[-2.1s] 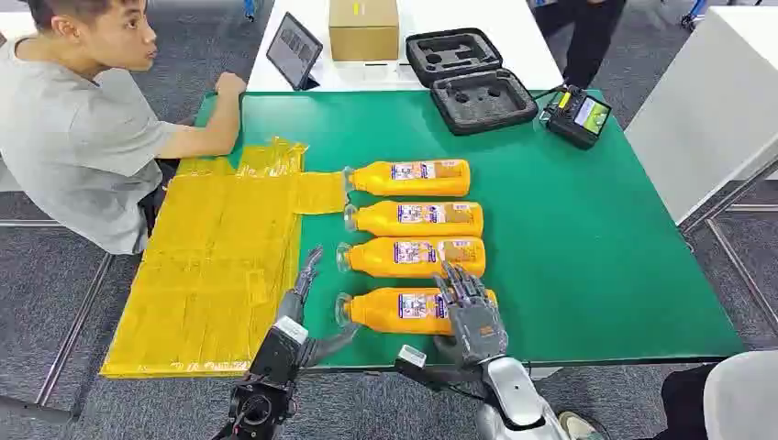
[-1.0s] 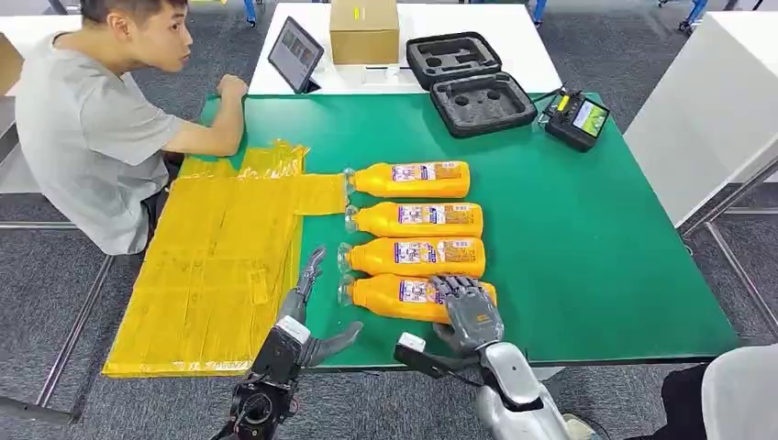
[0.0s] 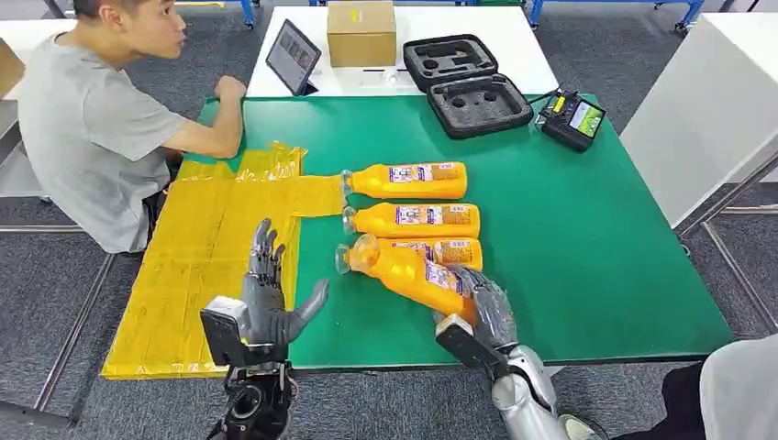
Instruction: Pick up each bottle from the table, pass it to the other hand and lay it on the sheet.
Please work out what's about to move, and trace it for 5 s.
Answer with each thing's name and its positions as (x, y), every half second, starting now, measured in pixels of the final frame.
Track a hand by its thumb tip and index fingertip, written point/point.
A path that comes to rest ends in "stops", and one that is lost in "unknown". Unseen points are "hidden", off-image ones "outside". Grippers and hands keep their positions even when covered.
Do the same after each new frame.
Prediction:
orange bottle: (412, 278) (423, 282) (418, 284) (397, 290) (381, 291) (369, 288) (352, 288) (336, 279) (322, 267) (308, 255) (268, 251)
left robot hand: (326, 281)/(269, 220) (346, 305)/(303, 259) (367, 314)/(333, 260) (380, 315)/(344, 272) (388, 315)/(346, 280) (393, 316)/(346, 283) (381, 301)/(334, 276) (368, 284)/(320, 264) (355, 266)/(306, 250) (343, 248)/(292, 237) (294, 263)/(255, 221)
right robot hand: (438, 315)/(447, 266) (441, 317)/(457, 272) (435, 317)/(452, 273) (418, 325)/(431, 277) (406, 329)/(413, 277) (400, 330)/(400, 275) (379, 327)/(384, 275) (370, 335)/(375, 277) (364, 346)/(369, 280) (359, 357)/(362, 283) (361, 360)/(371, 285)

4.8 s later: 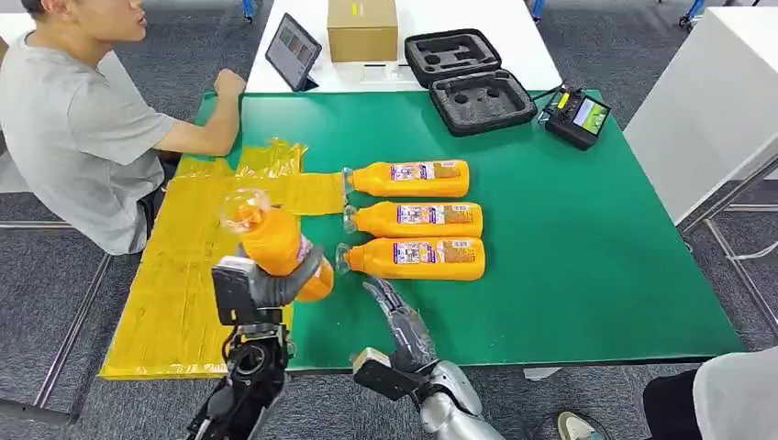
orange bottle: (283, 249) (244, 253) (209, 250) (248, 270) (234, 275) (224, 278) (233, 278) (239, 280) (241, 280) stops
left robot hand: (320, 248)/(263, 230) (257, 284)/(243, 209) (231, 280)/(229, 209) (275, 289)/(267, 236) (269, 292)/(255, 241) (265, 294)/(246, 244) (275, 292)/(254, 243) (282, 295)/(264, 248) (283, 295)/(264, 247) (289, 295)/(268, 241) (293, 293)/(273, 238)
right robot hand: (356, 357)/(363, 282) (368, 365)/(383, 290) (367, 371)/(382, 297) stops
human hand on the right: outside outside outside (717, 292)/(677, 297) (700, 296)/(660, 302) (687, 300)/(646, 305) (690, 289)/(650, 294) (687, 283)/(646, 289) (693, 277)/(653, 283) (708, 271)/(664, 279) (717, 267)/(671, 276)

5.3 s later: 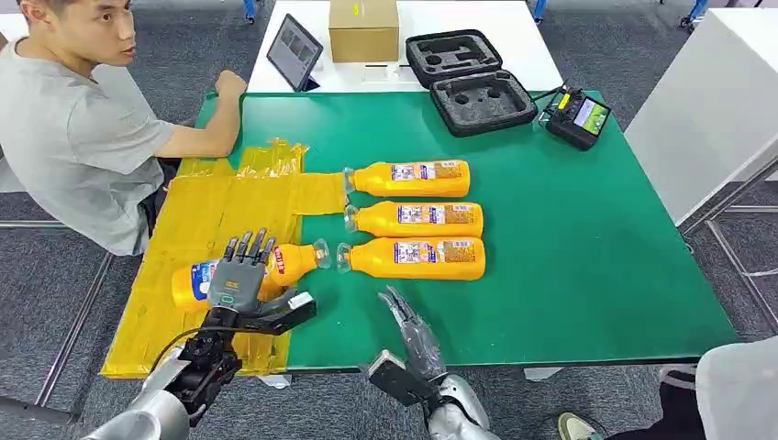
orange bottle: (247, 275) (249, 275) (249, 275) (249, 275) (247, 244) (244, 194) (241, 153) stops
left robot hand: (295, 290)/(275, 238) (329, 287)/(310, 219) (330, 280)/(299, 206) (328, 299)/(294, 220) (340, 317)/(312, 233) (354, 323)/(328, 234) (365, 327)/(342, 234) (367, 324)/(344, 229) (369, 322)/(346, 225) stops
right robot hand: (362, 368)/(378, 293) (365, 368)/(382, 294) (363, 373)/(365, 301) (389, 346)/(383, 280) (417, 320)/(413, 257) (434, 310)/(428, 248) (447, 301)/(439, 240) (444, 297)/(434, 236) (440, 293)/(432, 233) (438, 288)/(432, 234) (435, 287)/(429, 235)
human hand on the left: (237, 77)/(247, 85) (237, 77)/(246, 84) (225, 69)/(240, 77) (228, 177)/(244, 185) (227, 211)/(239, 215) (213, 143)/(224, 137) (199, 88)/(210, 79) (184, 92)/(196, 96) (173, 93)/(192, 102) stops
human hand on the right: outside outside outside outside outside outside outside (755, 129)/(729, 102) (742, 138)/(716, 113) (732, 149)/(708, 127) (729, 154)/(704, 134)

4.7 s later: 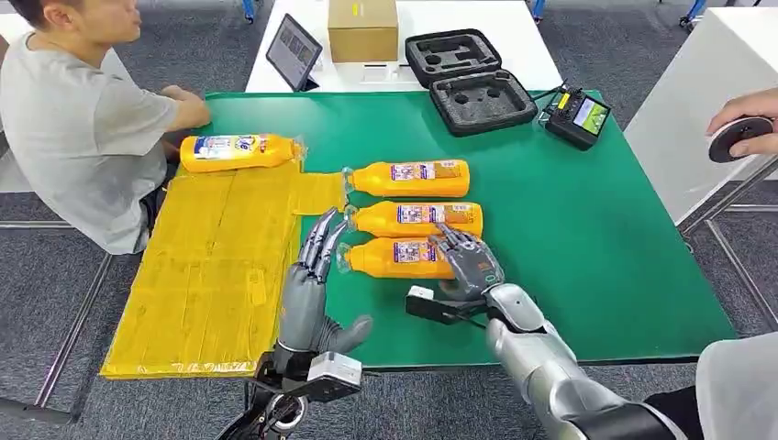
left robot hand: (370, 318)/(346, 221) (367, 315)/(343, 219) (366, 312)/(343, 218) (367, 312)/(344, 218) (366, 310)/(342, 217) (369, 309)/(349, 213) (372, 309)/(351, 213) (374, 310)/(351, 214) (375, 307)/(353, 213) (375, 303)/(354, 211) (376, 300)/(355, 210)
right robot hand: (438, 286)/(432, 236) (434, 287)/(428, 234) (429, 287)/(422, 234) (425, 284)/(416, 236) (423, 283)/(415, 236) (421, 285)/(411, 239) (417, 289)/(404, 242) (412, 292)/(398, 245) (413, 292)/(401, 246) (416, 290)/(406, 246) (418, 289)/(410, 247)
human hand on the right: (731, 152)/(708, 131) (728, 155)/(701, 135) (725, 162)/(695, 145) (722, 171)/(693, 158) (764, 176)/(728, 164) (775, 173)/(746, 161) (761, 166)/(733, 155) (744, 159)/(714, 147) (740, 161)/(711, 147) (740, 165)/(713, 149) (742, 159)/(714, 147)

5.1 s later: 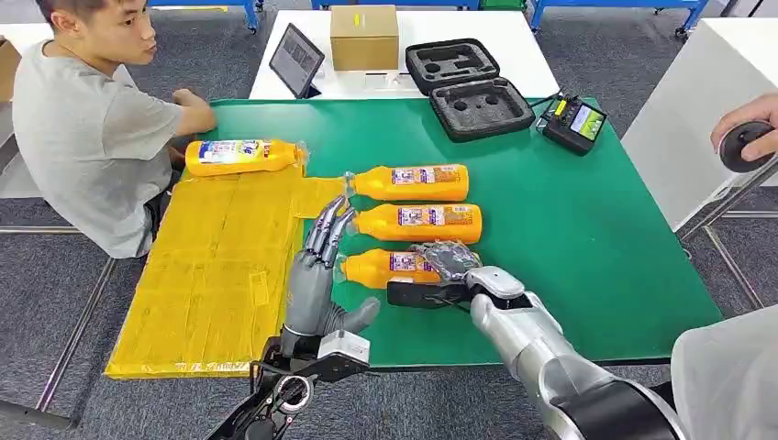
orange bottle: (408, 269) (405, 254) (406, 252) (399, 255) (392, 259) (390, 261) (372, 268) (370, 266) (364, 267) (359, 265) (357, 264)
left robot hand: (377, 300)/(355, 210) (350, 275)/(291, 188) (315, 249)/(224, 184) (338, 261)/(266, 199) (361, 273)/(308, 214) (376, 276)/(333, 224) (381, 291)/(335, 257) (374, 280)/(332, 256) (365, 260)/(329, 256) (371, 257)/(326, 255) (384, 269)/(332, 254)
right robot hand: (418, 289)/(410, 247) (419, 277)/(419, 237) (421, 278)/(422, 235) (416, 287)/(416, 240) (411, 295)/(411, 245) (410, 300)/(408, 248) (394, 308)/(392, 255) (392, 307)/(391, 254) (386, 308)/(383, 255) (382, 308)/(380, 254) (379, 307)/(377, 253)
human hand on the right: (743, 154)/(714, 146) (739, 124)/(712, 124) (776, 117)/(762, 97) outside outside outside outside outside outside outside outside

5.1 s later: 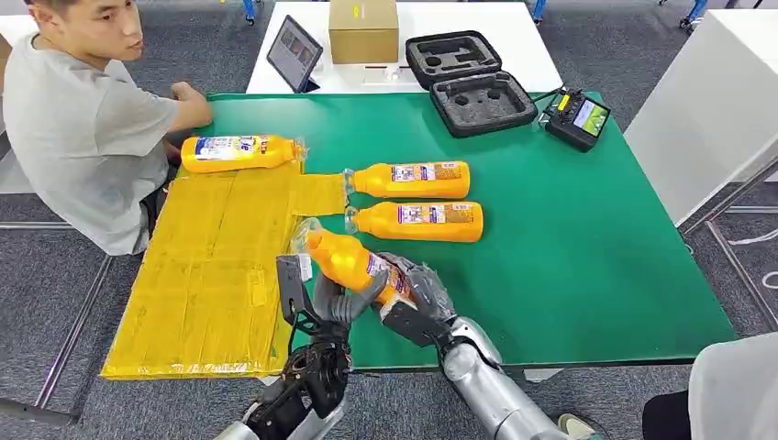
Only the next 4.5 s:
orange bottle: (356, 264) (353, 263) (350, 262) (346, 261) (295, 244) (245, 227) (221, 219) (239, 227) (219, 236) (220, 258)
left robot hand: (387, 272)/(333, 254) (380, 265)/(329, 250) (374, 258)/(324, 245) (367, 252)/(320, 241) (314, 254)/(277, 214) (261, 256)/(235, 186) (234, 258)/(220, 176) (248, 260)/(247, 190) (244, 263)/(239, 205) (258, 283)/(247, 228)
right robot hand: (378, 306)/(377, 253) (374, 310)/(375, 250) (370, 314)/(374, 246) (366, 318)/(372, 243) (370, 323)/(381, 249) (373, 327)/(390, 254) (376, 330)/(396, 259) (377, 332)/(397, 261) (373, 333)/(394, 257) (369, 326)/(396, 248)
human hand on the left: (175, 85)/(196, 96) (175, 85)/(196, 96) (175, 85)/(196, 96) (175, 85)/(196, 96) (176, 86)/(197, 96) (177, 87)/(198, 96) (165, 94)/(187, 101) (133, 111)/(158, 115) (128, 117)/(152, 121) (129, 121)/(155, 126)
human hand on the right: outside outside outside outside outside outside (744, 231)/(715, 263) (683, 256)/(644, 269) (663, 265)/(621, 274) (650, 264)/(607, 272)

